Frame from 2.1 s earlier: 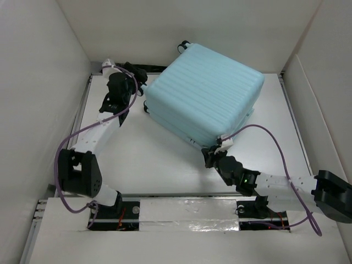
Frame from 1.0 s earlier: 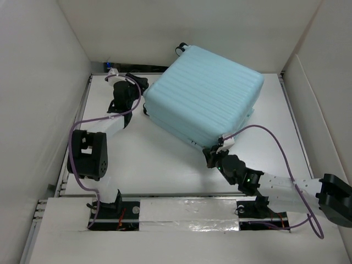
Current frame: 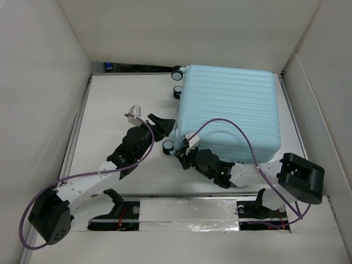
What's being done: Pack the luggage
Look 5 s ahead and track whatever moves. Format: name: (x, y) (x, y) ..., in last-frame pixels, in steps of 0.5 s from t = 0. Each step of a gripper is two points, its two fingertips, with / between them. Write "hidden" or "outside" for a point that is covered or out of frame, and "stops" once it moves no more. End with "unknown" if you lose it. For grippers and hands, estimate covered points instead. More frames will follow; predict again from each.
light blue suitcase: (228, 113) (231, 118) (232, 119) (235, 117) (241, 110) (245, 103) (247, 101) (247, 101) (246, 100) (246, 100) (234, 97)
robot's left gripper: (167, 126)/(175, 121) (155, 95)/(169, 89) (167, 82)/(180, 81) (168, 72)/(178, 76) (171, 84)/(176, 86) (177, 80)/(186, 84) (175, 66)/(187, 75) (183, 73)/(194, 84) (180, 66)/(193, 80) (185, 69)/(192, 78) (182, 72)/(189, 80)
robot's right gripper: (173, 153)/(173, 153) (183, 163)/(183, 163) (186, 166)/(186, 166) (192, 169)/(192, 169) (212, 154)/(212, 154) (222, 150)/(222, 150) stops

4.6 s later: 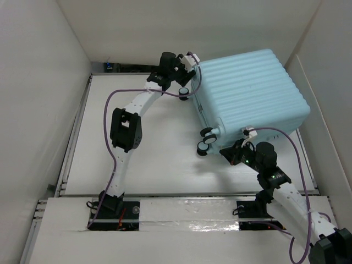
light blue suitcase: (246, 100) (230, 97) (214, 93) (200, 92) (194, 93) (194, 93) (194, 93) (194, 92) (200, 91) (209, 87) (208, 91)
robot's left gripper: (185, 69)/(192, 78) (178, 75)/(186, 83) (153, 103)/(164, 106) (180, 122)/(186, 124) (190, 116)/(194, 118) (182, 133)/(196, 141) (185, 136)/(198, 144) (189, 135)/(200, 141) (219, 135)/(229, 142) (235, 126)/(246, 131) (192, 103)/(207, 107)
robot's right gripper: (219, 151)/(219, 151) (221, 149)/(221, 149) (226, 143)/(226, 143) (209, 142)/(209, 142) (215, 134)/(215, 134) (202, 157)/(207, 154) (198, 146)/(203, 144) (200, 146)/(200, 146) (218, 149)/(218, 149) (213, 134)/(213, 134) (208, 142)/(208, 142)

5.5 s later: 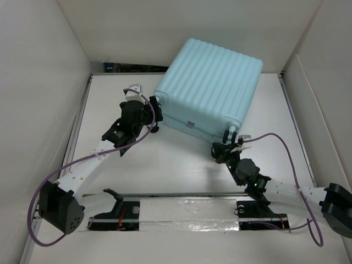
light blue suitcase: (208, 91) (210, 91) (221, 94) (231, 98) (220, 96) (205, 91) (204, 90) (202, 90) (199, 91) (205, 91) (206, 92)
robot's left gripper: (141, 112)/(161, 109) (153, 104)/(162, 106) (178, 115)/(188, 118) (183, 122)/(193, 125) (177, 123)/(187, 124) (169, 125)/(178, 125) (170, 124)/(179, 124) (169, 124)/(179, 124) (158, 118)/(169, 117) (172, 122)/(182, 122) (177, 123)/(187, 123)
robot's right gripper: (212, 143)/(212, 143) (208, 146)/(208, 146) (192, 147)/(192, 147) (221, 136)/(224, 137) (237, 139)/(248, 144) (228, 128)/(237, 130) (230, 127)/(235, 128) (228, 126)/(228, 126) (215, 128)/(215, 128) (212, 123)/(212, 123) (191, 134)/(195, 133)

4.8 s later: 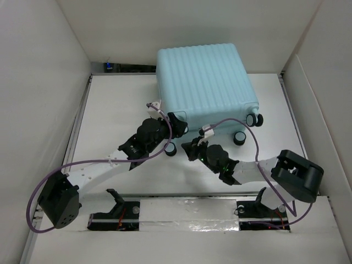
robot's left gripper: (177, 123)/(187, 123) (175, 124)/(185, 124) (174, 125)/(184, 125) (174, 125)/(184, 125) (181, 126)/(191, 126) (174, 118)/(184, 118) (173, 123)/(186, 124) (162, 143)/(167, 143) (171, 136)/(178, 137) (171, 131)/(177, 131) (173, 129)/(175, 129)
robot's right gripper: (182, 142)/(182, 142) (208, 131)/(215, 131) (205, 136)/(206, 135) (205, 134)/(205, 134) (179, 140)/(179, 140) (162, 131)/(162, 131) (163, 154)/(170, 153) (178, 149)/(181, 148) (183, 138)/(194, 135) (184, 144)/(193, 141) (185, 145)/(193, 142)

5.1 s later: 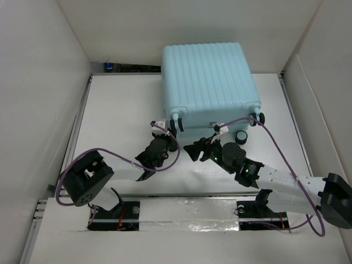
light blue suitcase: (209, 90) (209, 90) (209, 90) (209, 90) (214, 90) stops
robot's left gripper: (173, 129)/(175, 129) (172, 130)/(174, 130) (169, 128)/(170, 128) (168, 127)/(170, 127) (153, 128)/(154, 128) (177, 135)/(185, 139) (182, 132)/(187, 134) (182, 134)/(184, 135) (177, 133)/(179, 134) (147, 119)/(148, 119) (170, 130)/(177, 132)
robot's right gripper: (185, 145)/(194, 142) (172, 134)/(186, 129) (164, 121)/(180, 120) (172, 117)/(181, 117) (185, 122)/(194, 121) (187, 124)/(195, 123) (186, 124)/(195, 123) (187, 124)/(196, 123) (189, 125)/(197, 124) stops

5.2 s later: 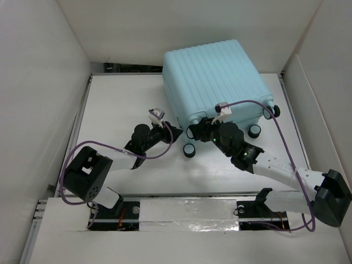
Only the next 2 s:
light blue suitcase: (217, 90) (218, 88) (218, 88) (215, 91) (208, 99)
robot's left gripper: (176, 127)/(182, 130) (182, 124)/(183, 125) (171, 113)/(172, 114) (148, 115)/(161, 113) (131, 120)/(146, 115)
robot's right gripper: (190, 127)/(198, 125) (192, 125)/(201, 123) (193, 125)/(202, 123) (187, 127)/(196, 125) (161, 143)/(171, 137)

